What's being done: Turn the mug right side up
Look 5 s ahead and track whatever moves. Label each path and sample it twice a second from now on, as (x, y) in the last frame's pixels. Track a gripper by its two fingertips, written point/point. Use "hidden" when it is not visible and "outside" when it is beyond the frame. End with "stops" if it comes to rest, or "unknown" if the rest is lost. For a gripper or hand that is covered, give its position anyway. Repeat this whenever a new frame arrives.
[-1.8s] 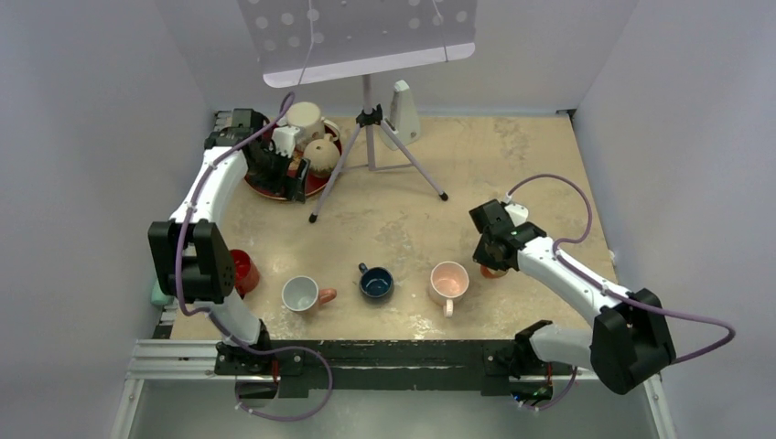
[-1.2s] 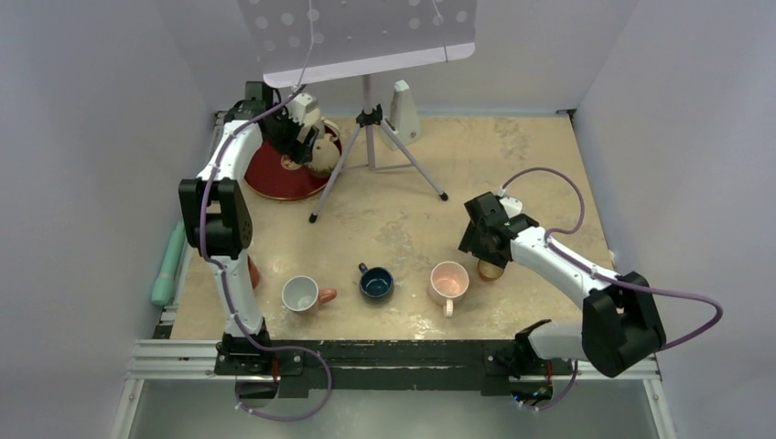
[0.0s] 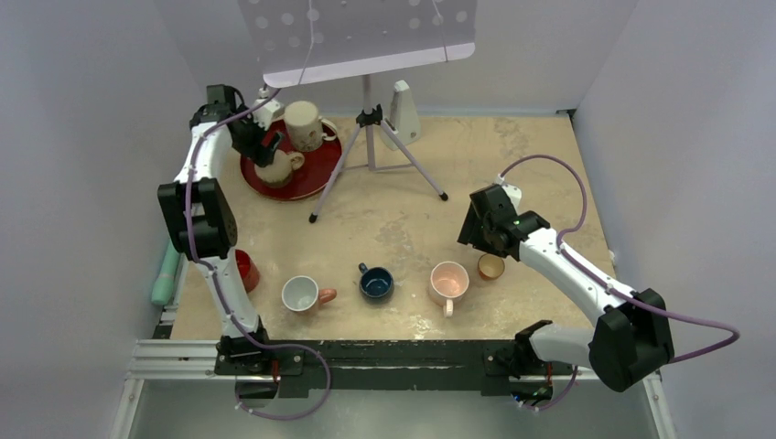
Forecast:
round beige mug: (278, 167) (270, 172) (269, 175) (266, 176) (263, 187) (279, 199) (291, 197) (322, 206) (416, 211) (523, 227) (564, 247)
robot's left gripper: (251, 144)/(274, 162) (283, 150)/(293, 177) (292, 164)/(293, 185) (290, 169)/(291, 173) (267, 159)/(271, 162) (295, 169)/(298, 170) (300, 163)/(303, 163) (289, 163)/(305, 168) (262, 167)/(288, 175) (255, 171)/(281, 180) (256, 162)/(281, 174)
robot's right gripper: (465, 239)/(489, 247) (465, 238)/(489, 246) (465, 237)/(488, 244) (464, 230)/(488, 237) (401, 199)/(433, 197) (311, 194)/(329, 188) (290, 209)/(295, 205) (300, 217)/(301, 216) (380, 215)/(383, 215) (523, 221)/(526, 223) (548, 239)/(550, 241)

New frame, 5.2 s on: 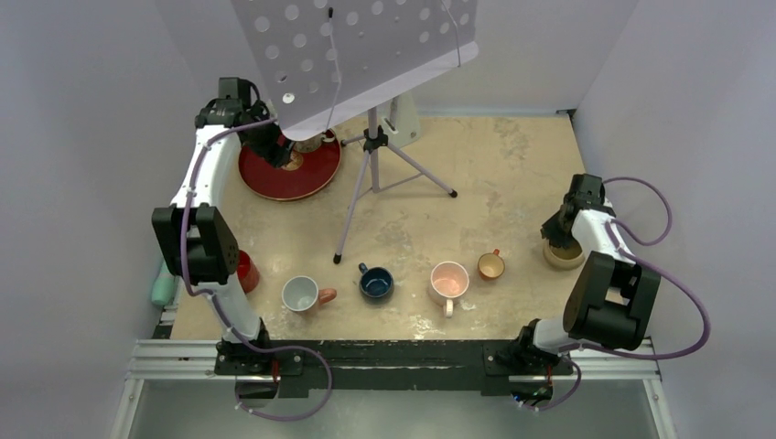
floral mug with green interior: (307, 131) (307, 131) hidden hidden hidden (271, 168) (259, 189) (263, 193) (267, 197) (274, 205) (280, 205)
robot's left gripper: (268, 142)/(289, 161) (307, 118)/(310, 147) (322, 117)/(317, 139) (301, 143)/(295, 160) (300, 151)/(292, 167) (295, 155)/(294, 158) (273, 162)/(275, 166) (264, 165)/(267, 167) (259, 176)/(262, 176) (263, 179)/(266, 179) (273, 177)/(276, 177)
robot's right gripper: (546, 238)/(548, 240) (540, 223)/(558, 240) (539, 221)/(558, 236) (538, 214)/(557, 228) (535, 212)/(554, 226) (534, 210)/(553, 224) (508, 192)/(533, 203) (457, 195)/(484, 200) (383, 204)/(409, 201) (314, 223)/(337, 212) (302, 216)/(325, 205)

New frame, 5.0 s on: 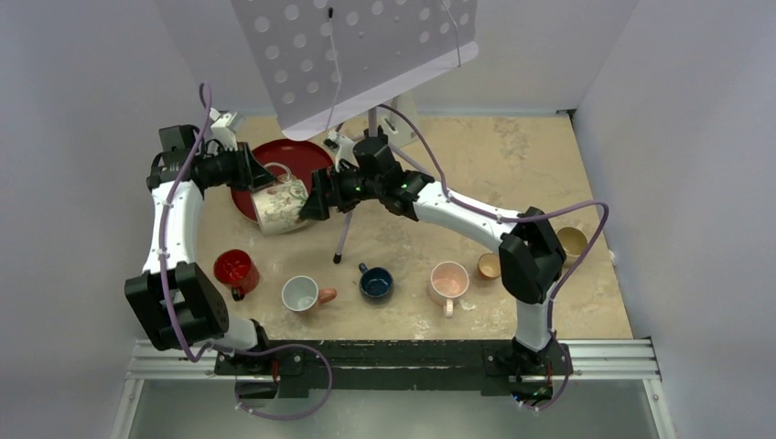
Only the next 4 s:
floral mug with green interior: (280, 205) (288, 209) (314, 218) (375, 237) (414, 240) (416, 248) stops
robot's left gripper: (274, 177)/(276, 177) (279, 184)/(282, 184) (279, 190)/(291, 188) (267, 199)/(284, 198) (251, 205)/(273, 205) (248, 209)/(271, 210) (260, 196)/(283, 202) (248, 218)/(285, 234) (237, 231)/(273, 231)
robot's right gripper: (301, 215)/(323, 204) (291, 212)/(294, 209) (318, 232)/(318, 232) (369, 234)/(370, 234) (397, 242)/(398, 242) (394, 254)/(407, 248) (415, 187)/(446, 185) (525, 180)/(558, 194) (533, 193)/(567, 205)

